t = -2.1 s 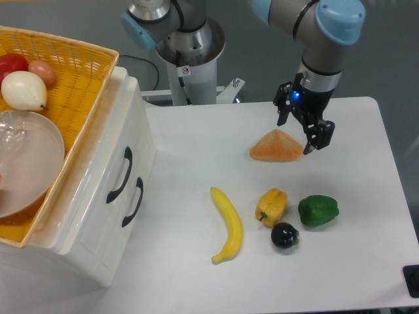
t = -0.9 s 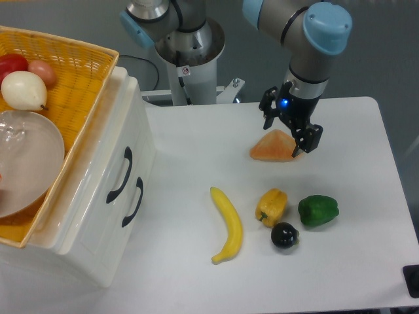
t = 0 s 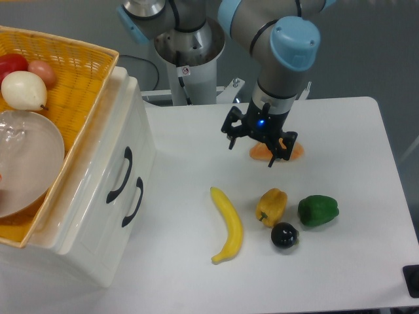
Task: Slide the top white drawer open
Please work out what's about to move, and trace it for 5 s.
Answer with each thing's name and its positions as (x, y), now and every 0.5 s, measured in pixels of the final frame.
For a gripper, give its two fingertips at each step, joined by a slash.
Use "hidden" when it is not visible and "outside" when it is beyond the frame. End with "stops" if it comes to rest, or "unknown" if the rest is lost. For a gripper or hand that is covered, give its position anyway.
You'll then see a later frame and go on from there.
gripper: (270, 163)/(233, 148) (256, 167)/(219, 152) (245, 169)/(207, 157) (229, 175)/(191, 164) (218, 184)/(179, 174) (194, 190)/(155, 178) (184, 189)/(145, 176) (181, 184)/(144, 173) (178, 185)/(141, 174) stops

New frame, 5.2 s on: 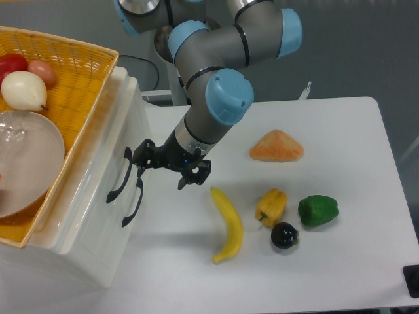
gripper: (178, 185)/(140, 173) (178, 185)/(140, 173) (179, 185)/(141, 173) (178, 185)/(141, 173) (176, 185)/(138, 173) (169, 187)/(131, 175) (164, 187)/(127, 174) (164, 184)/(127, 172) (160, 182)/(123, 169) (163, 185)/(126, 172) (164, 186)/(127, 173)

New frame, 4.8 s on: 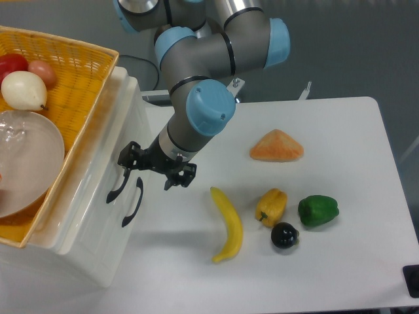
top white drawer: (76, 167) (76, 167) (76, 167) (76, 167) (78, 168) (83, 170) (92, 171) (104, 173) (116, 176) (125, 177) (131, 178)
gripper: (165, 185)/(128, 173) (163, 186)/(126, 173) (164, 186)/(126, 173) (162, 185)/(125, 172) (165, 188)/(128, 176) (168, 190)/(131, 177) (177, 194)/(140, 181) (190, 197)/(153, 185) (203, 198)/(166, 187) (215, 198)/(179, 188) (223, 198)/(188, 188)

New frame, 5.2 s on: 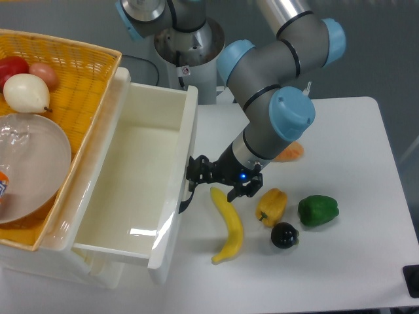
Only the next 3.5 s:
gripper: (228, 198)/(192, 188) (231, 197)/(195, 187) (232, 197)/(197, 187) (234, 196)/(199, 187) (236, 196)/(200, 186) (252, 191)/(214, 183) (297, 189)/(256, 180) (323, 176)/(284, 159)

